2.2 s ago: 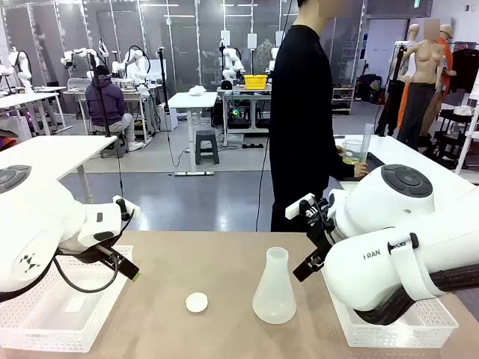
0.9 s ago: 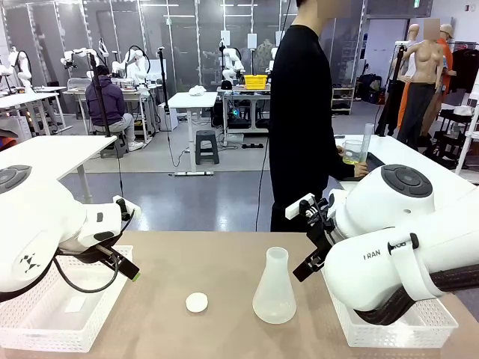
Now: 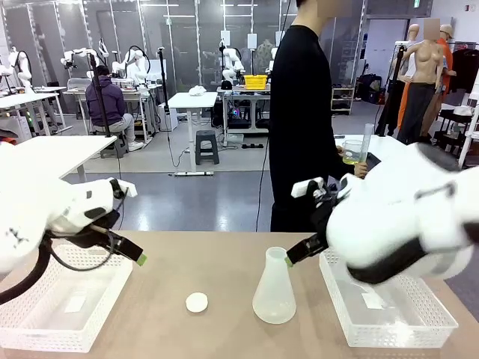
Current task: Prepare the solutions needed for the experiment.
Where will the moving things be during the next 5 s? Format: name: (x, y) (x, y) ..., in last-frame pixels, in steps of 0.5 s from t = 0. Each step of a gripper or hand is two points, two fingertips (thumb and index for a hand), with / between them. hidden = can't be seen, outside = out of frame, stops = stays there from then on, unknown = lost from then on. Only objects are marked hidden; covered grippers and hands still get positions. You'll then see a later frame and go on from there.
graduated cylinder: (364, 152) (364, 152) (364, 152) (363, 151) (361, 149) (359, 148) (340, 144) (291, 149) (241, 157) (214, 165) (209, 180)
clear plastic beaker: (352, 153) (352, 153) (352, 153) (352, 152) (352, 150) (351, 149) (347, 147) (315, 153) (272, 159) (249, 169) (255, 191)
hand on the left: (362, 163)/(367, 165) (362, 163)/(367, 165) (362, 163)/(367, 165) (361, 160)/(367, 163) (360, 156)/(365, 159) (359, 151)/(364, 156) (340, 148)/(345, 153) (292, 152)/(297, 158) (244, 160)/(245, 166) (220, 169)/(217, 176) (216, 185)/(210, 191)
hand on the right: (342, 148)/(344, 153) (342, 148)/(344, 153) (342, 148)/(344, 153) (342, 146)/(345, 150) (342, 143)/(346, 144) (342, 139)/(347, 138) (339, 134)/(344, 135) (310, 136)/(318, 139) (274, 140)/(281, 146) (255, 149)/(262, 157) (262, 169)/(270, 177)
robot's left gripper: (144, 262)/(119, 250) (133, 242)/(112, 241) (141, 239)/(121, 242) (141, 207)/(138, 233) (142, 206)/(138, 233) (118, 200)/(128, 234) (116, 195)/(126, 229) stops
robot's right gripper: (317, 251)/(289, 263) (332, 233)/(309, 228) (327, 235)/(302, 232) (311, 226)/(302, 200) (310, 226)/(300, 201) (309, 231)/(308, 197) (309, 225)/(312, 186) (310, 226)/(312, 189) (353, 232)/(336, 219) (375, 223)/(355, 230) (375, 226)/(356, 232)

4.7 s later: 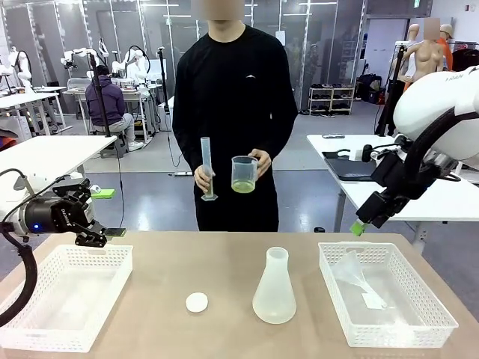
clear plastic funnel: (356, 275) (356, 275) (356, 275) (356, 275) (356, 275) (356, 275) (356, 275) (356, 275) (356, 275) (360, 271) (363, 259)
graduated cylinder: (207, 169) (210, 187) (199, 197) (189, 203) (183, 205) (182, 205) (186, 204) (191, 204) (197, 204) stops
clear plastic beaker: (244, 174) (263, 202) (265, 214) (265, 209) (261, 204) (256, 206) (251, 211) stops
hand on the left: (214, 174)/(210, 180) (217, 192)/(210, 199) (207, 202)/(200, 209) (197, 208)/(189, 214) (192, 209)/(186, 216) (191, 210)/(186, 217) (195, 208)/(189, 216) (200, 208)/(195, 216) (205, 209)/(200, 216) stops
hand on the right: (251, 155)/(258, 162) (269, 178)/(278, 187) (272, 188)/(281, 197) (269, 183)/(280, 191) (263, 178)/(273, 185) (258, 179)/(268, 186) (256, 184)/(265, 191) (256, 186)/(266, 194) stops
robot's right gripper: (375, 226)/(355, 232) (371, 218)/(358, 232) (342, 208)/(346, 228) (343, 206)/(347, 226) (341, 217)/(347, 237) (339, 239)/(351, 258) (341, 250)/(355, 266) (344, 258)/(357, 270) (352, 261)/(358, 266) (356, 262)/(358, 263) (358, 255)/(359, 256)

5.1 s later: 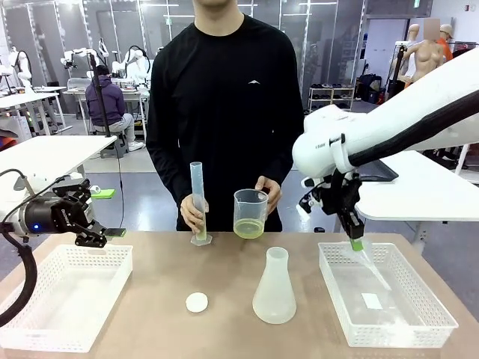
clear plastic funnel: (363, 257) (370, 222) (376, 193) (375, 192) (373, 190) (325, 175) (294, 175) (281, 187) (274, 199) (274, 209) (271, 216)
robot's right gripper: (358, 250)/(359, 251) (361, 217)/(361, 218) (377, 190)/(377, 192) (378, 195)/(378, 196) (378, 192)/(378, 194) (326, 179)/(327, 181) (278, 185)/(278, 188) (279, 193)/(279, 195) (282, 206)/(282, 208) (279, 216)/(280, 218) (275, 224)/(275, 226)

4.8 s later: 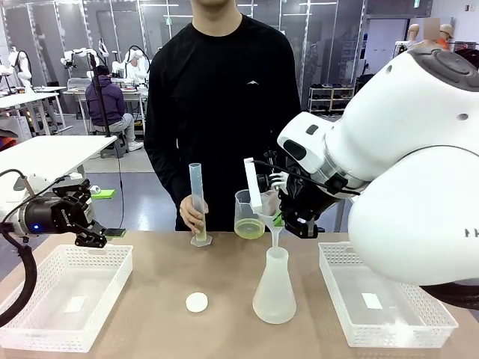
clear plastic funnel: (273, 212) (268, 221) (268, 227) (267, 233) (270, 237) (274, 239) (278, 241) stops
graduated cylinder: (198, 205) (198, 205) (199, 206) (200, 206) (201, 206) (201, 206) (202, 206) (202, 205) (203, 204) (203, 202) (212, 199)
clear plastic beaker: (251, 214) (251, 214) (250, 214) (250, 214) (251, 214) (253, 213) (256, 213) (260, 212) (266, 212) (278, 204) (294, 195)
hand on the left: (207, 211)/(202, 218) (207, 211)/(202, 218) (208, 211)/(203, 218) (209, 212)/(204, 218) (210, 212)/(205, 218) (210, 211)/(206, 218) (211, 211)/(207, 217) (211, 209)/(207, 216) (211, 206)/(206, 214) (208, 202)/(205, 211) (213, 194)/(211, 208)
hand on the right: (259, 188)/(269, 197) (259, 188)/(269, 197) (259, 187)/(269, 196) (259, 186)/(269, 195) (260, 185)/(270, 195) (261, 185)/(271, 194) (262, 185)/(273, 194) (265, 185)/(276, 193) (267, 184)/(278, 192) (279, 180)/(287, 188) (294, 168)/(303, 177)
robot's right gripper: (277, 221)/(277, 223) (273, 229)/(273, 231) (275, 239)/(275, 241) (272, 244)/(272, 246) (271, 244)/(271, 251) (272, 235)/(274, 260) (281, 230)/(286, 268) (282, 229)/(288, 269) (281, 227)/(288, 267) (324, 196)/(323, 234) (356, 231)/(347, 253)

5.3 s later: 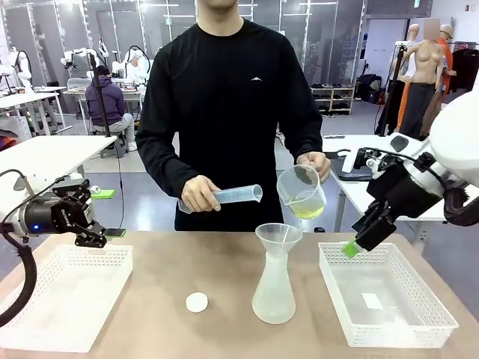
graduated cylinder: (220, 198) (221, 204) (221, 205) (221, 205) (222, 201) (223, 197) (224, 195) (225, 195) (226, 196) (214, 191) (201, 198)
clear plastic beaker: (302, 192) (301, 198) (302, 202) (302, 205) (304, 204) (307, 203) (306, 202) (305, 202) (305, 201) (287, 190) (276, 208)
hand on the left: (220, 191)/(219, 209) (222, 195)/(218, 215) (222, 196)/(217, 216) (222, 195)/(216, 215) (224, 192)/(218, 212) (226, 189)/(218, 209) (227, 187)/(218, 207) (228, 187)/(219, 207) (228, 188)/(221, 207) (212, 186)/(213, 201) (199, 193)/(200, 205)
hand on the right: (303, 164)/(313, 171) (300, 172)/(311, 179) (295, 177)/(307, 182) (290, 180)/(302, 183) (289, 180)/(300, 183) (284, 182)/(294, 183) (278, 184)/(286, 185) (277, 182)/(286, 183) (281, 177)/(291, 178) (290, 159)/(302, 168) (279, 179)/(288, 187)
robot's right gripper: (356, 231)/(346, 253) (349, 234)/(340, 250) (357, 244)/(358, 235) (353, 249)/(360, 224) stops

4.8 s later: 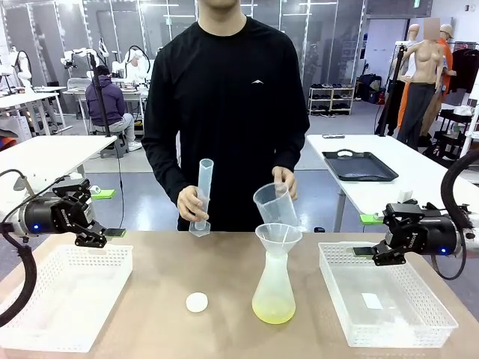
graduated cylinder: (203, 197) (198, 200) (194, 200) (216, 195) (257, 186) (323, 216) (338, 242) (342, 243) stops
clear plastic beaker: (276, 208) (277, 208) (263, 203) (291, 203) (335, 206) (377, 238) (380, 262) stops
hand on the left: (202, 192)/(203, 205) (195, 194)/(197, 204) (193, 196)/(194, 203) (215, 191)/(219, 198) (255, 183)/(263, 188) (320, 204)/(327, 214) (324, 229)/(329, 241) (250, 225)/(249, 233) (189, 222)/(183, 228) (177, 230)/(172, 236) (168, 236)/(163, 243)
hand on the right: (278, 179)/(288, 186) (279, 177)/(288, 188) (269, 181)/(278, 188) (290, 178)/(300, 184) (322, 177)/(335, 181) (365, 210)/(379, 215) (375, 233)/(384, 237) (331, 225)/(338, 232) (295, 218)/(300, 227) (285, 219)/(291, 227) (276, 219)/(283, 227)
robot's right gripper: (354, 251)/(360, 220) (355, 245)/(350, 216) (348, 222)/(327, 193) (347, 213)/(321, 184) (347, 212)/(322, 183) (332, 232)/(304, 208) (320, 247)/(291, 224) (310, 248)/(284, 228) (299, 246)/(287, 236) (291, 243)/(291, 243) (293, 243)/(292, 243)

